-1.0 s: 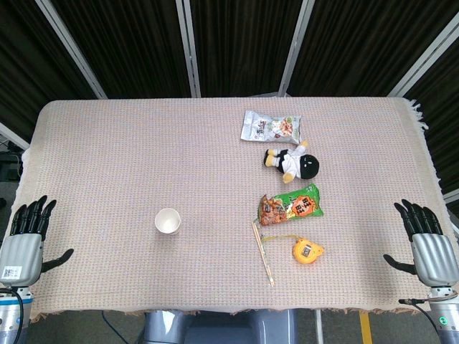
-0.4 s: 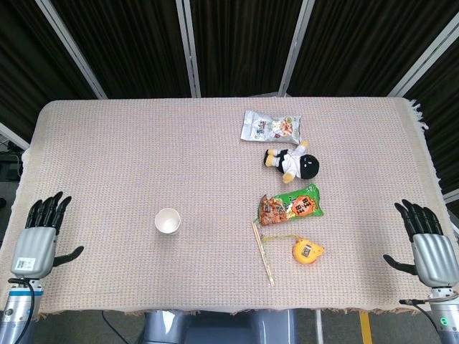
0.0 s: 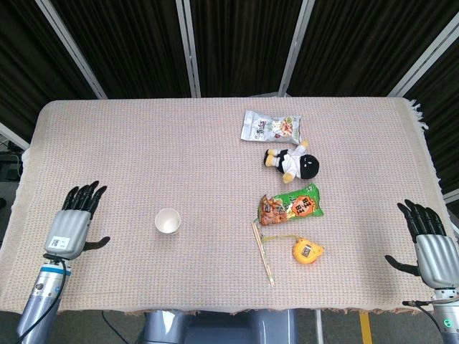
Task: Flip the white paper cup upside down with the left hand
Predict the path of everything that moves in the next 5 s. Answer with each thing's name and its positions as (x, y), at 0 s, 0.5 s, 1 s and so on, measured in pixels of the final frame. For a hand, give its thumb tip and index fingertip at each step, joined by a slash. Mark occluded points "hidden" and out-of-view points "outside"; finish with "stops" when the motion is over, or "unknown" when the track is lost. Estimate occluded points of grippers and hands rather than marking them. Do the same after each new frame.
white paper cup: (168, 221) (168, 221) (168, 221) (168, 224) (173, 221) (155, 221) (147, 219) (147, 222) (161, 219) (175, 219) (167, 223)
left hand: (108, 238)/(106, 187) (148, 236)/(156, 192) (166, 236)/(173, 200) (165, 234)/(168, 211) (173, 230)/(172, 209) (152, 232)/(152, 206) (148, 234)/(149, 200) (153, 234)/(155, 210) (168, 229)/(167, 209) (182, 229)/(179, 208) (171, 233)/(169, 210)

